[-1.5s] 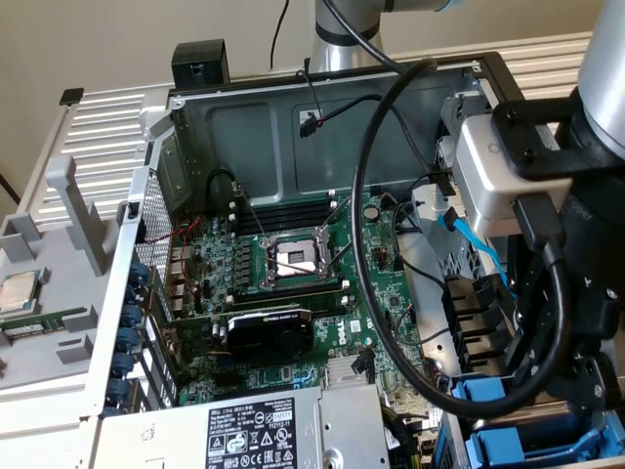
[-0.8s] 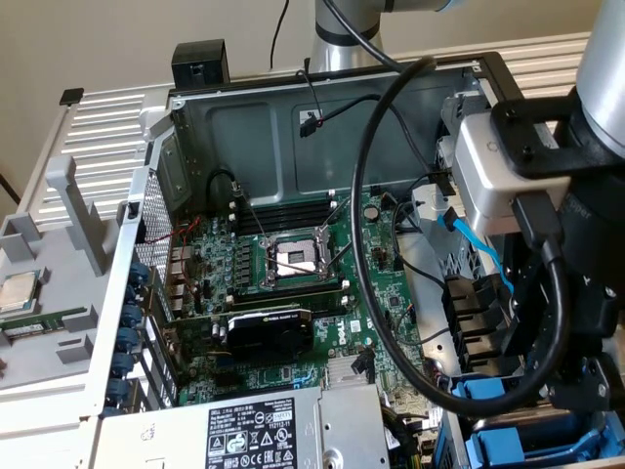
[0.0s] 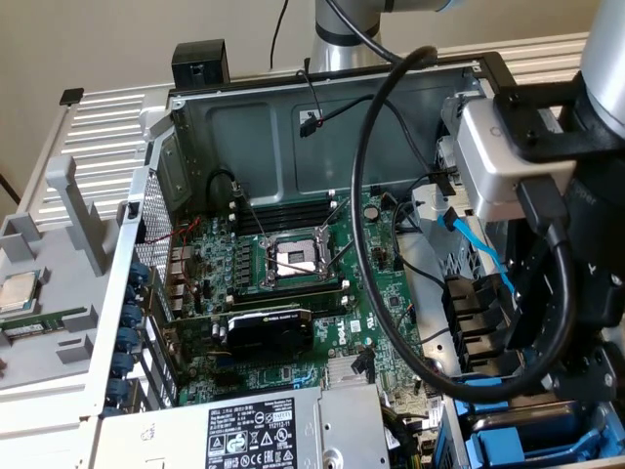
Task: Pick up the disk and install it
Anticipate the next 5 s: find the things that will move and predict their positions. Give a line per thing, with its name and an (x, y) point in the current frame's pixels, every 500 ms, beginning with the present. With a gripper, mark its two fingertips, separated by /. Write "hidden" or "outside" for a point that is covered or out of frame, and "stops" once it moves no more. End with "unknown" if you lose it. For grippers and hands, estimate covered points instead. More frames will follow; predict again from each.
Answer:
black two-finger gripper: (512, 375)/(520, 380) (518, 361)/(525, 365) (523, 346)/(531, 351) (529, 331)/(537, 336) stops

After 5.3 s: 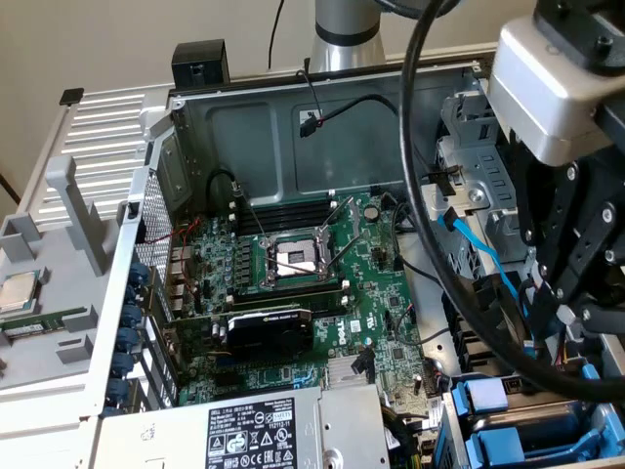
black two-finger gripper: (532, 333)/(540, 338) (533, 334)/(541, 339) (534, 335)/(542, 340) (537, 336)/(545, 341) (541, 337)/(548, 341) (544, 338)/(552, 343) (546, 338)/(554, 343) (546, 339)/(555, 344) (548, 339)/(557, 344) (551, 339)/(560, 344) (553, 340)/(563, 345)

